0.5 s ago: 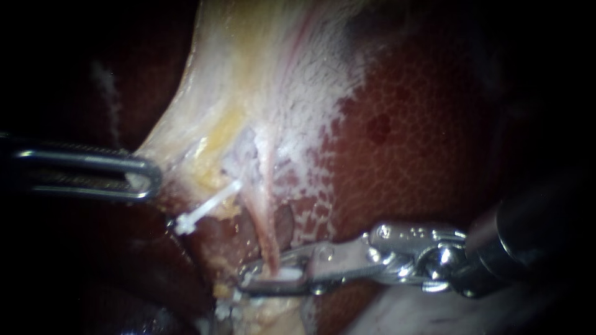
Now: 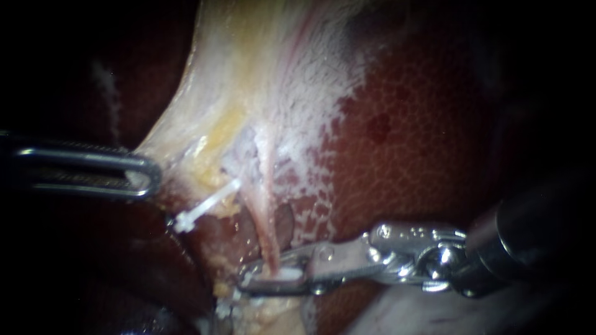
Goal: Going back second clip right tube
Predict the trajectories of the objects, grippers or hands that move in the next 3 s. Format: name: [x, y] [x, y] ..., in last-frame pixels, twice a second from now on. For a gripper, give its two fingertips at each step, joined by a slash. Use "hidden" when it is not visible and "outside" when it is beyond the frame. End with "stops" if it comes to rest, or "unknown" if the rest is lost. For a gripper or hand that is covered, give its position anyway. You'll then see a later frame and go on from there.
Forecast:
white surgical clip: [273, 276] [272, 272] [272, 267] [273, 264] [276, 262] [281, 259] [286, 258]
pale yellowish gallbladder: [243, 97] [243, 96] [242, 96] [243, 96] [245, 96] [252, 97] [264, 98]
left gripper: [157, 182]/[157, 169] [157, 181]/[157, 168] [157, 180]/[157, 167] [158, 181]/[158, 168] [164, 185]/[164, 172] [183, 192]/[181, 178] [216, 198]/[213, 185]
right gripper: [243, 270]/[240, 289] [269, 249]/[266, 285] [295, 228]/[291, 281] [330, 210]/[330, 275] [351, 195]/[353, 267] stops

